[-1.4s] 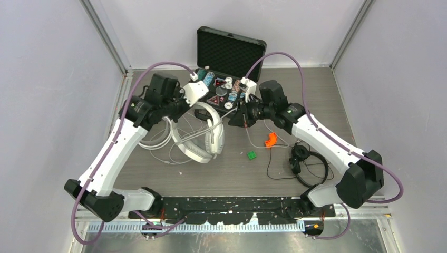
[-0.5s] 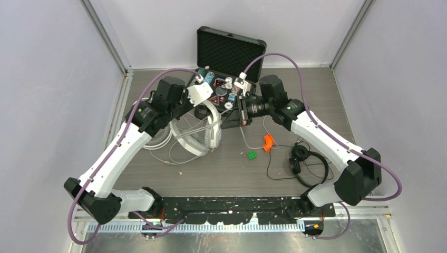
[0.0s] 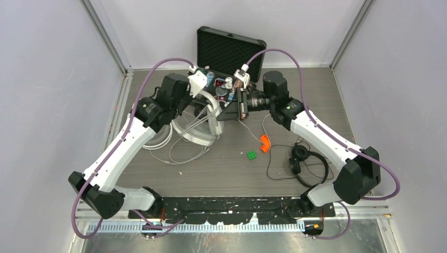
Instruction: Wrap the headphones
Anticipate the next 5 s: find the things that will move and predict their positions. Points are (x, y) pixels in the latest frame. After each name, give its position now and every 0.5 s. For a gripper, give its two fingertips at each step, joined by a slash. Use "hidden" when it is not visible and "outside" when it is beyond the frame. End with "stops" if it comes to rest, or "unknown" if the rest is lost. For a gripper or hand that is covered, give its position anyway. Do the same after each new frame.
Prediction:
large white headphones with grey cable: (199, 120) (204, 108) (209, 97) (213, 88) (213, 82) (212, 76) (208, 70) (204, 66) (202, 66) (202, 66) (210, 81)
robot's left gripper: (177, 98)/(179, 99) (184, 94)/(186, 94) (184, 91)/(186, 91) (183, 90)/(185, 90) (184, 88)/(185, 88) (182, 86)/(184, 86) (182, 81)/(183, 80) (178, 82)/(180, 81) (176, 84)/(178, 83) (176, 84)/(178, 83) (181, 85)/(183, 84)
robot's right gripper: (217, 119)/(218, 119) (216, 115)/(217, 115) (216, 111)/(217, 110) (205, 115)/(207, 114) (212, 122)/(215, 120) (207, 126)/(208, 126) (207, 127)/(207, 127) (209, 136)/(211, 133) (208, 139)/(212, 132) (211, 142)/(213, 137) (220, 123)/(220, 122)

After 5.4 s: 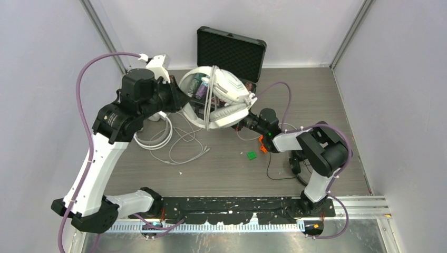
large white headphones with grey cable: (217, 96) (213, 114) (210, 131) (208, 133) (206, 128) (204, 125) (206, 114) (211, 103) (212, 94) (212, 86) (213, 79)
robot's left gripper: (188, 98)/(189, 98) (195, 116)/(196, 117) (194, 116)/(195, 117) (193, 105)/(194, 106) (190, 101)/(191, 102) (185, 102)/(187, 103) (182, 101)/(183, 102) (185, 98)/(187, 98) (185, 93)/(187, 93) (187, 90)/(188, 90) (187, 87)/(189, 86)
robot's right gripper: (222, 116)/(222, 116) (229, 113)/(229, 113) (234, 128)/(234, 128) (232, 132)/(233, 132) (227, 125)/(227, 125) (219, 119)/(220, 120) (216, 112)/(216, 112) (215, 110)/(215, 111) (212, 108)/(213, 108) (203, 112)/(204, 111) (204, 117)/(205, 117)

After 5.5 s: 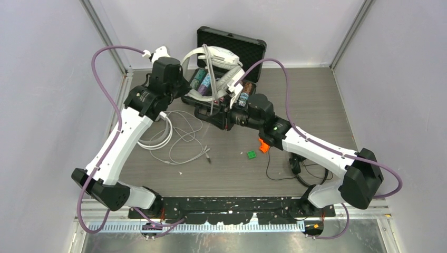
large white headphones with grey cable: (213, 73) (213, 70) (213, 65) (214, 61) (215, 62) (216, 62) (215, 62) (215, 63) (215, 63) (205, 54) (193, 44)
robot's left gripper: (186, 84)/(188, 84) (187, 82)/(188, 82) (186, 77)/(188, 76) (187, 75)/(189, 74) (188, 75)/(190, 75) (189, 76)/(191, 75) (189, 76)/(190, 75) (188, 76)/(190, 75) (189, 76)/(190, 75) (180, 67)/(182, 66) (160, 55)/(161, 54)
robot's right gripper: (207, 119)/(209, 117) (204, 125)/(207, 121) (200, 129)/(206, 121) (201, 136)/(206, 127) (202, 139)/(206, 129) (208, 138)/(209, 135) (207, 137)/(207, 137) (208, 139)/(211, 130) (203, 138)/(206, 129) (207, 138)/(207, 138) (210, 134)/(210, 134)

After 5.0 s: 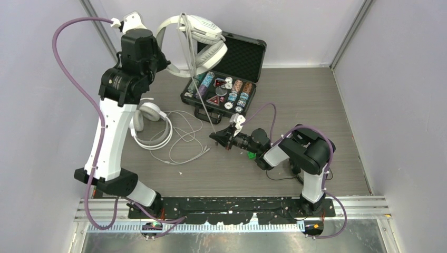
large white headphones with grey cable: (193, 45) (177, 45) (164, 43) (159, 41) (167, 41) (178, 51) (187, 79) (197, 108) (206, 127) (215, 125) (230, 121)
robot's left gripper: (160, 55)/(162, 54) (142, 55)/(144, 54) (128, 56)/(130, 55) (124, 54)/(126, 53) (136, 57)/(138, 56) (154, 57)/(155, 56) (172, 77)/(173, 77) (186, 102)/(187, 103) (189, 104)/(190, 105) (189, 94)/(190, 95) (214, 101)/(215, 102)
robot's right gripper: (210, 134)/(210, 134) (210, 135)/(210, 135) (211, 136)/(211, 136) (208, 143)/(208, 143) (209, 145)/(209, 145) (214, 133)/(214, 133) (228, 119)/(228, 119) (236, 112)/(236, 112) (236, 120)/(236, 120) (231, 112)/(231, 112) (251, 109)/(251, 109)

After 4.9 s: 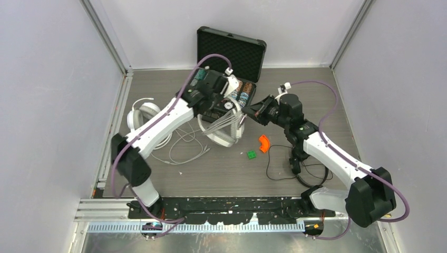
large white headphones with grey cable: (222, 123) (256, 116) (276, 113) (279, 113) (277, 113) (275, 113) (275, 112) (275, 112) (278, 111) (283, 110) (288, 109)
robot's left gripper: (206, 100)/(207, 101) (239, 99)/(240, 100) (260, 106)/(261, 107) (264, 92)/(270, 93) (265, 93)/(272, 95) (269, 88)/(282, 89) (264, 88)/(277, 91) (251, 105)/(262, 111) (257, 112)/(266, 115) (269, 104)/(277, 107) (264, 103)/(280, 109)
robot's right gripper: (243, 110)/(243, 110) (274, 99)/(274, 99) (292, 100)/(292, 100) (294, 101)/(295, 102) (293, 100)/(294, 103) (294, 101)/(295, 104) (293, 102)/(294, 104) (293, 102)/(294, 105) (294, 102)/(295, 105) (304, 95)/(305, 101) (313, 91)/(317, 101)

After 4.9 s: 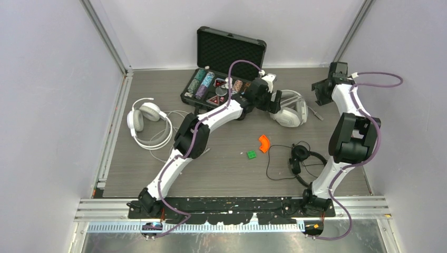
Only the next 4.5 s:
white headphones with thin double headband: (149, 124) (149, 124) (149, 124) (149, 124) (149, 124) (151, 122) (156, 113) (162, 105) (172, 98) (182, 91)
robot's left gripper: (266, 104)/(281, 109) (235, 80)/(255, 87) (165, 110)/(185, 115) (159, 129)/(175, 132) (161, 135)/(173, 138) (169, 135)/(170, 135) (175, 119)/(175, 119) (176, 102)/(177, 102) (190, 90)/(190, 90) (186, 83)/(186, 83)
robot's right gripper: (313, 91)/(317, 101) (289, 81)/(296, 89) (268, 100)/(276, 106) (269, 93)/(275, 99) (268, 94)/(274, 99) (267, 94)/(273, 99) (258, 92)/(265, 96) (237, 94)/(245, 94) (195, 119)/(205, 109) (185, 120)/(200, 109)

